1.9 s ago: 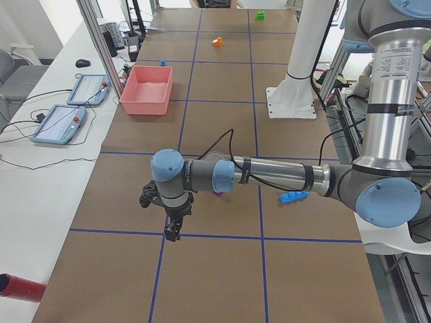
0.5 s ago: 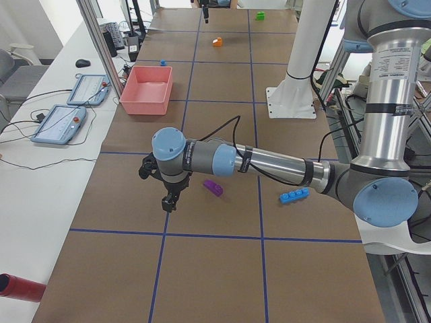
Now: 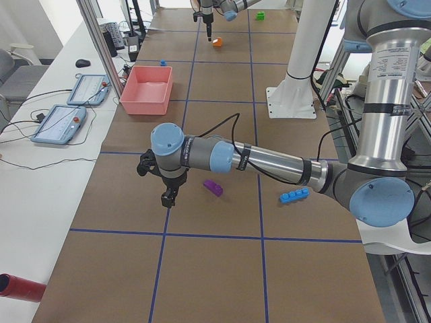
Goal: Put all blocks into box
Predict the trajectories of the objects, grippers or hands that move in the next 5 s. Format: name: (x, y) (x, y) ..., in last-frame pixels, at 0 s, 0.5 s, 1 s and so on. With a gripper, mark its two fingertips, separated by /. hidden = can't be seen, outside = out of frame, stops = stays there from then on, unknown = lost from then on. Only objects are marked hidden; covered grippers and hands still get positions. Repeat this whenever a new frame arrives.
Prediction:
orange block: (218, 42) (218, 42) (216, 39) (210, 32) (205, 26) (194, 19) (180, 12) (170, 19) (162, 27) (153, 34) (152, 51)
purple block: (213, 188) (213, 188) (213, 188) (213, 188) (213, 188) (213, 188) (213, 188) (214, 188) (215, 186) (219, 179) (206, 151)
robot's left gripper: (172, 204)/(183, 183) (172, 202)/(182, 180) (172, 201)/(182, 180) (176, 191)/(184, 170) (197, 173)/(202, 156) (208, 180)/(216, 165) (211, 185)/(219, 172) (208, 192)/(217, 178) (212, 193)/(218, 184) (216, 187)/(219, 182) (213, 161)/(216, 156)
robot's right gripper: (211, 41)/(211, 35) (218, 44)/(218, 37) (219, 44)/(220, 40) (217, 43)/(218, 41) (210, 30)/(210, 28) (194, 17)/(195, 16) (182, 13)/(182, 12) (171, 21)/(171, 20) (164, 29)/(164, 28) (156, 35)/(156, 33) (146, 53)/(146, 51)

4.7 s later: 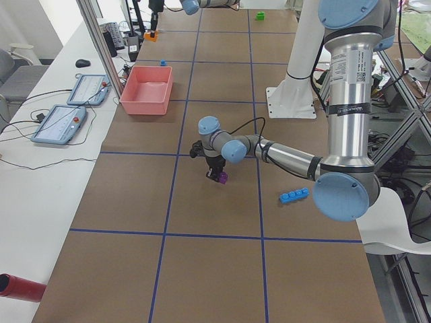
orange block: (151, 36) (152, 58) (154, 80) (155, 90) stops
purple block: (220, 176) (200, 139) (181, 103) (166, 82) (154, 75) (143, 69) (145, 69) (144, 73) (144, 79) (147, 91) (149, 98)
robot's left gripper: (217, 181)/(220, 176) (208, 149)/(210, 144) (182, 106)/(184, 101) (161, 78)/(162, 71) (142, 69)/(142, 63) (142, 72)/(143, 67) (147, 74)/(148, 69) (148, 76)/(148, 70) (144, 80)/(144, 74) (144, 79)/(144, 67) (151, 70)/(152, 58)
robot's right gripper: (153, 39)/(153, 37) (145, 60)/(145, 57) (145, 66)/(145, 61) (147, 47)/(148, 41) (160, 46)/(158, 38) (165, 55)/(164, 47) (165, 66)/(164, 58) (167, 69)/(166, 61) (164, 66)/(164, 63) (153, 55)/(153, 53) (143, 53)/(144, 50)

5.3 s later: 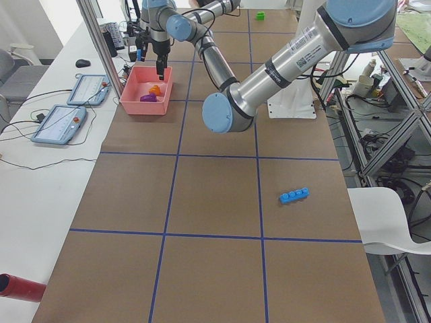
small blue block: (140, 55) (144, 69) (147, 83) stops
robot's left gripper: (161, 79)/(165, 68) (187, 112)/(191, 100) (220, 147)/(222, 134) (241, 182)/(238, 165) (259, 189)/(252, 172) (271, 191)/(263, 176) (284, 195)/(276, 179) (292, 196)/(284, 181) (293, 200)/(286, 184) (295, 200)/(287, 185) (297, 201)/(290, 186)
robot's right gripper: (144, 61)/(144, 58) (146, 72)/(146, 68) (146, 74)/(146, 69) (144, 72)/(145, 63) (144, 56)/(146, 49) (152, 44)/(154, 37) (158, 39)/(160, 33) (160, 39)/(162, 32) (168, 36)/(170, 29) (188, 28)/(190, 20) (199, 26)/(199, 18)

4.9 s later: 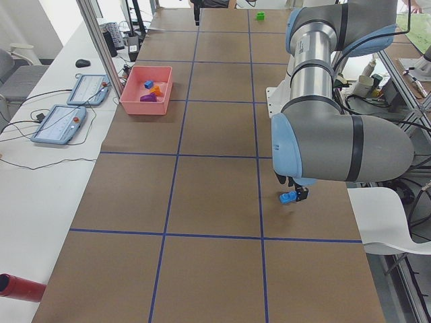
long blue block: (294, 196) (294, 196) (294, 188) (287, 169) (279, 148) (265, 137) (249, 125) (227, 103) (206, 82) (198, 76) (191, 70)
robot's left gripper: (297, 201)/(290, 186) (296, 197)/(292, 191) (294, 190)/(292, 186) (293, 169)/(290, 165) (283, 149)/(280, 144) (267, 136)/(265, 131) (250, 129)/(249, 124) (227, 102)/(225, 97) (207, 83)/(205, 79) (203, 79)/(201, 74) (197, 75)/(195, 71)
robot's right gripper: (198, 26)/(198, 18) (204, 24)/(203, 15) (204, 19)/(203, 10) (205, 15)/(203, 6) (207, 10)/(204, 2) (220, 5)/outside (238, 4)/outside (250, 10)/(247, 4) (257, 15)/(253, 9) (261, 17)/(258, 11) (260, 17)/(258, 13)

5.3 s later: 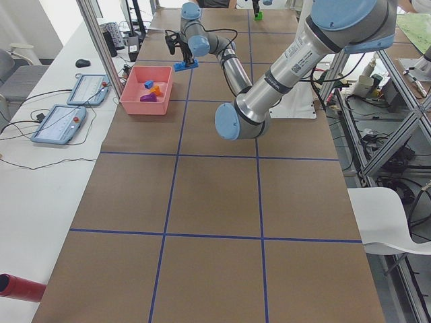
orange block: (155, 90) (155, 90) (155, 90) (155, 90) hidden hidden hidden (157, 86) (160, 86) stops
long blue block: (186, 65) (169, 67) (153, 71) (156, 88) (156, 91) stops
green block: (258, 15) (246, 9) (234, 3) hidden hidden (172, 36) (163, 49) (151, 65) (145, 77) (139, 90) (139, 90)
robot's left gripper: (188, 68)/(186, 64) (168, 65)/(167, 61) (155, 72)/(154, 68) (151, 76)/(148, 68) (149, 83)/(143, 68) (152, 107)/(150, 91) (160, 135)/(162, 119) (170, 152)/(173, 136) (171, 161)/(175, 144) (172, 179)/(178, 162) (184, 208)/(193, 189)
robot's right gripper: (258, 17)/(257, 15) (252, 15)/(251, 14) (232, 3)/(231, 1) outside (186, 9)/(186, 7) (172, 33)/(172, 31) (157, 53)/(157, 51) (149, 65)/(149, 63) (147, 65)/(147, 58) (158, 41)/(156, 35) (175, 20)/(173, 15)

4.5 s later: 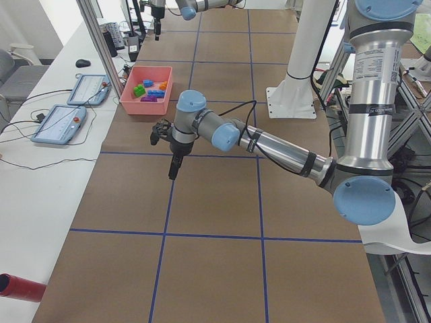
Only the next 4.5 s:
robot's left gripper: (172, 180)/(178, 163) (185, 209)/(193, 190) (201, 235)/(209, 213) (203, 244)/(210, 221) (183, 228)/(191, 205) (173, 221)/(181, 198) (176, 223)/(182, 200) (179, 226)/(185, 202) stops
robot's right gripper: (158, 40)/(157, 34) (176, 20)/(174, 14) (199, 13)/(196, 8) (211, 8)/(209, 3) (217, 4)/outside (220, 5)/(219, 0) (214, 3)/outside stops

